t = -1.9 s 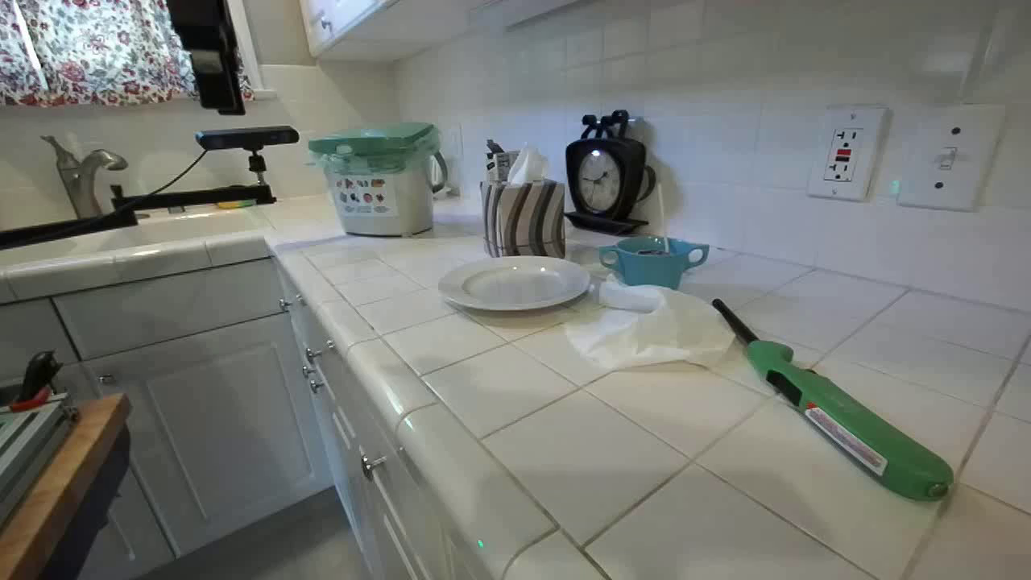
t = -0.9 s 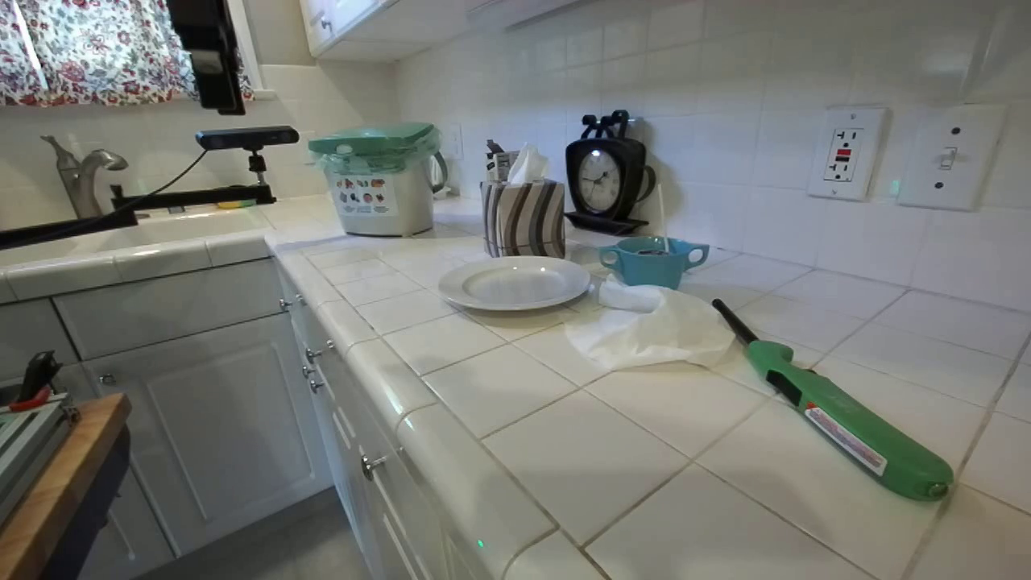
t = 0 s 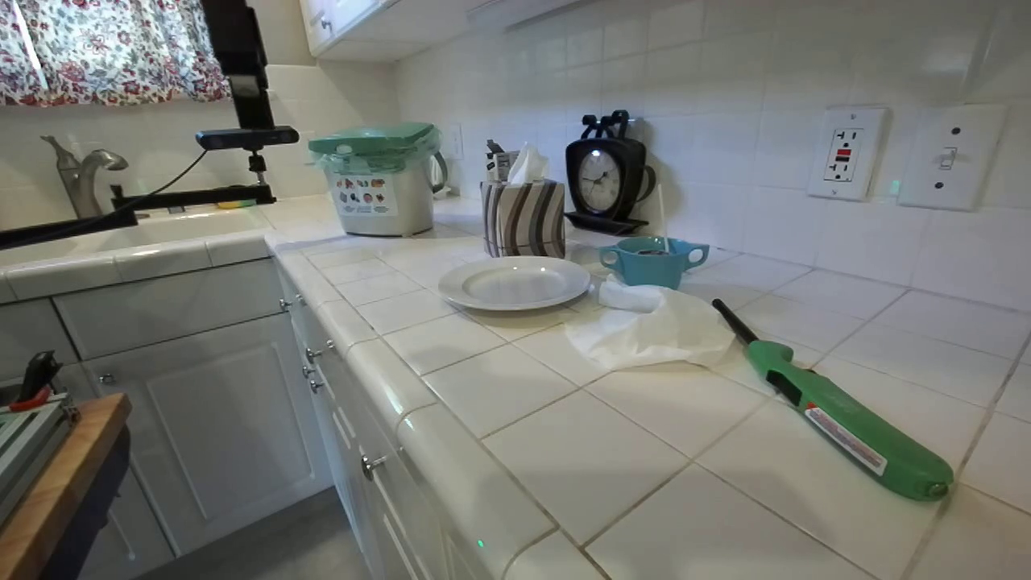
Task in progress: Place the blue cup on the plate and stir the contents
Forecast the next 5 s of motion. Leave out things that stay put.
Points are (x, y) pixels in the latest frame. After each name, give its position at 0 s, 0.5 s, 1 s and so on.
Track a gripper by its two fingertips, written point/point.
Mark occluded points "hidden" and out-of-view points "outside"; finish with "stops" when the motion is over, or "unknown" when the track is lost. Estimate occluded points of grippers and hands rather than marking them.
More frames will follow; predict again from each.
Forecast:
gripper: (257, 128)/(264, 130) (351, 169)/(347, 163) (425, 200)/(418, 188) (497, 198)/(484, 188) (500, 196)/(486, 187) (515, 206)/(499, 195) (555, 233)/(535, 218) (582, 240)/(562, 222) (588, 247)/(572, 227) (601, 254)/(587, 234) (611, 258)/(602, 244)

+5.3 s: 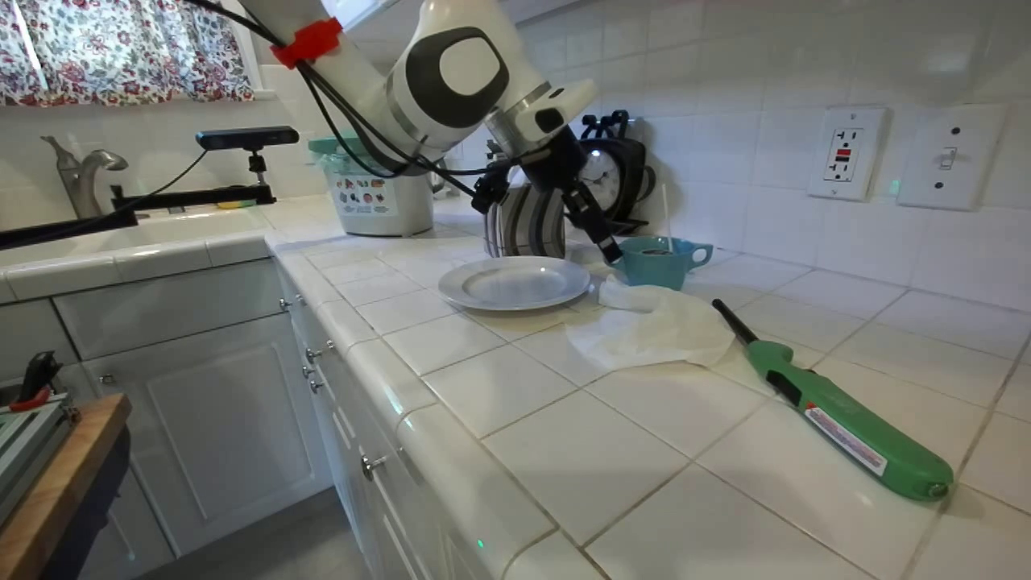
blue two-handled cup: (656, 263) (654, 256) (645, 242) (610, 229) (559, 230) (524, 241) (517, 246) (517, 252) (517, 262) stops
white plastic spoon: (669, 230) (668, 224) (660, 211) (626, 197) (577, 200) (544, 212) (532, 217) (527, 222) (528, 231) stops
gripper: (617, 257)/(612, 250) (613, 255)/(611, 253) (615, 235)/(613, 232) (565, 218)/(563, 215) (507, 223)/(506, 221) (481, 226)/(480, 224) (473, 237)/(471, 235) (473, 242)/(470, 240) (475, 255)/(472, 253) (478, 251)/(465, 241) (475, 193)/(453, 181)

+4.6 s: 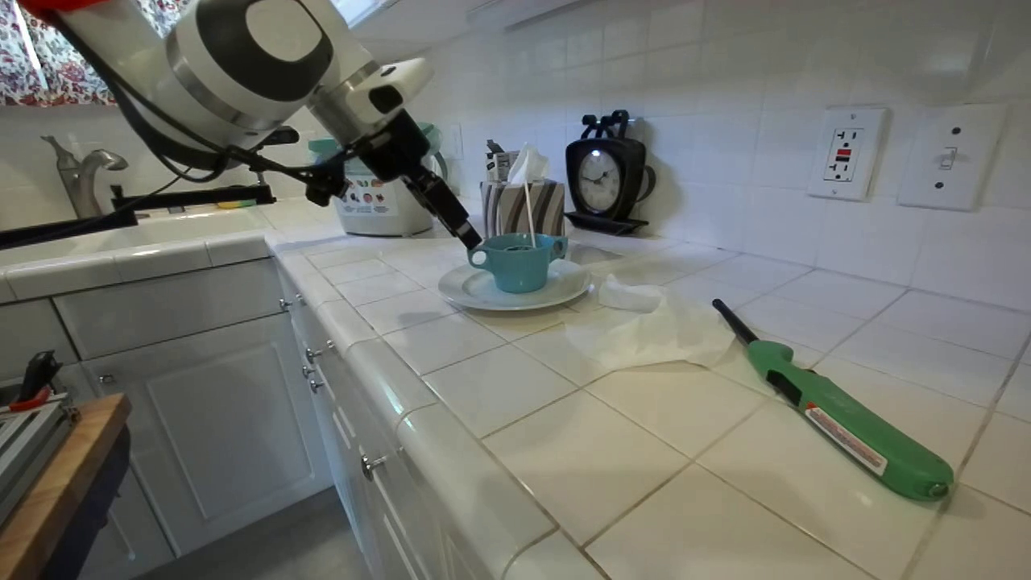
gripper: (476, 243)/(461, 233) (476, 187)/(453, 177) (482, 181)/(458, 172) (487, 186)/(463, 177) (499, 194)/(469, 188) (525, 186)/(488, 186) (543, 195)/(503, 198) (529, 204)/(486, 206) (536, 196)/(492, 199) stops

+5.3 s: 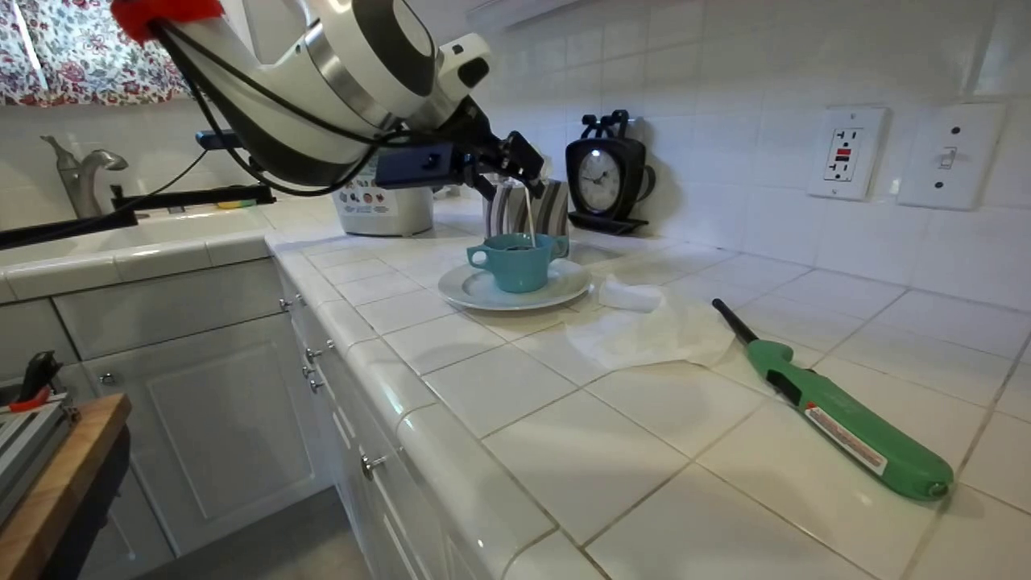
white plastic spoon: (532, 232) (532, 232) (532, 232) (532, 232) (532, 232) (531, 231) (531, 230) (534, 219) (554, 171) (562, 153) (521, 200)
gripper: (538, 194)/(494, 197) (538, 194)/(493, 197) (534, 202)/(490, 206) (543, 200)/(499, 207) (543, 210)/(522, 214) (545, 217)/(526, 221) (536, 214)/(533, 214) (544, 189)/(541, 189) (566, 131)/(563, 132) (580, 106)/(576, 108) (535, 176)/(533, 177)

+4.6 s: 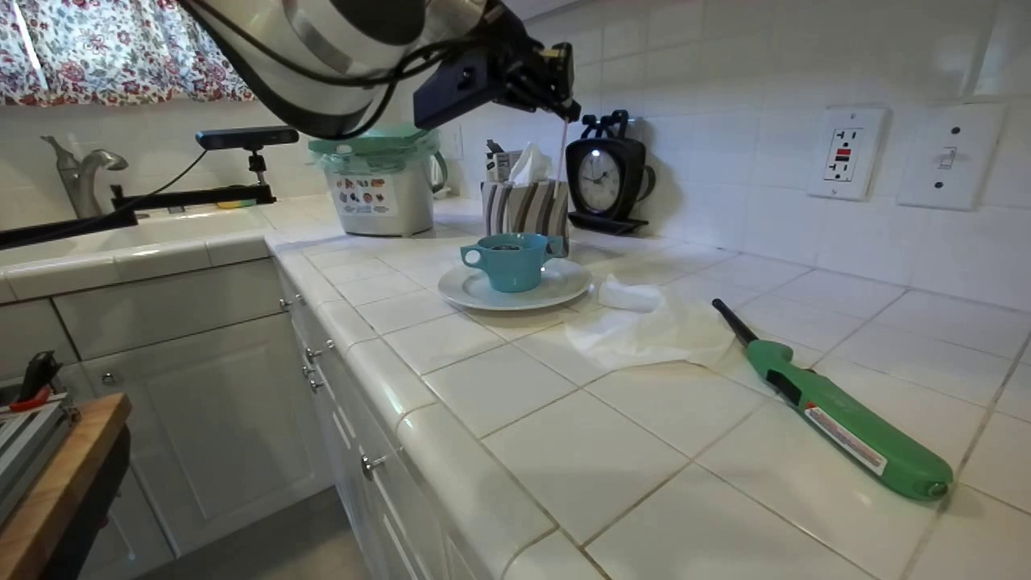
blue two-handled cup: (512, 261) (499, 262) (489, 263) (487, 263) (489, 264) (500, 269) (507, 269) (509, 268) (511, 268) (511, 272) (521, 272)
white plastic spoon: (561, 158) (511, 211) (483, 236) (484, 236) (489, 237) (503, 241) (514, 240) (507, 238) (501, 238) (512, 246) (527, 240)
gripper: (575, 115)/(572, 116) (524, 188)/(521, 189) (495, 207)/(492, 208) (499, 206)/(497, 206) (504, 207)/(502, 207) (518, 211)/(516, 212) (526, 211)/(524, 212) (521, 201)/(519, 202) (511, 211)/(508, 212) (524, 221)/(521, 222) (538, 214)/(535, 215)

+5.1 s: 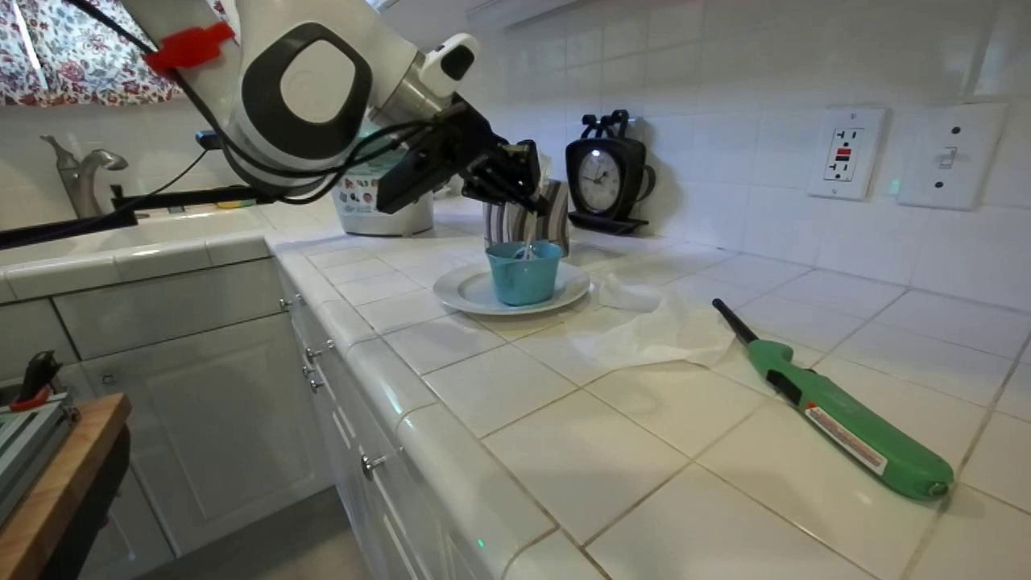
gripper: (544, 210)/(541, 211) (551, 194)/(548, 196) (539, 191)/(537, 192) (527, 203)/(524, 204) (522, 209)/(519, 210) (535, 215)/(532, 216) (546, 198)/(544, 199) (535, 188)/(533, 189) (530, 186)/(527, 187) (520, 202)/(517, 203) (522, 207)/(516, 210)

